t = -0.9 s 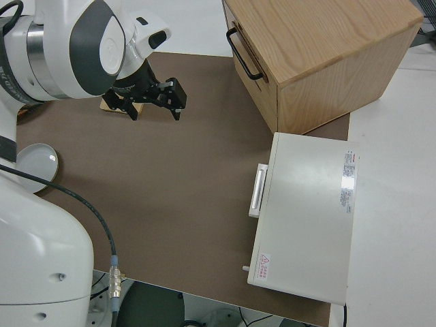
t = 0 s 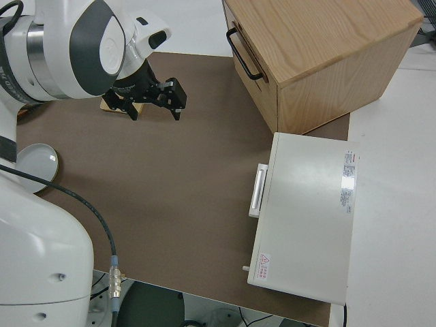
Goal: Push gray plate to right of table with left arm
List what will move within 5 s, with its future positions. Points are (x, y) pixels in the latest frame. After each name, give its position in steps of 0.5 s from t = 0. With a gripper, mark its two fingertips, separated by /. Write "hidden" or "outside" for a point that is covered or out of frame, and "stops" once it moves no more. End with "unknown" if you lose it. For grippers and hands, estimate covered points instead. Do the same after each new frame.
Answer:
gray plate: (35, 168) (35, 168) (35, 168) (35, 168) (34, 168) (34, 168) (34, 168) (34, 169) (33, 169) (52, 170) (71, 171)
left gripper: outside outside outside outside outside (14, 166)/(12, 170) (14, 166)/(12, 170) (15, 166)/(12, 170) (15, 166)/(13, 170) (33, 168)/(32, 171) (52, 170)/(50, 173)

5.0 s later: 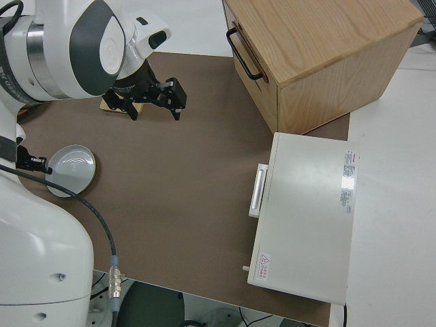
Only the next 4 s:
gray plate: (71, 171) (112, 175) (132, 178) (151, 182) (161, 187) stops
left gripper: (52, 170)/(50, 173) (91, 177)/(89, 180) (110, 182)/(109, 184) (128, 186)/(127, 188) (139, 191)/(137, 193) (131, 177)/(114, 181) outside outside outside

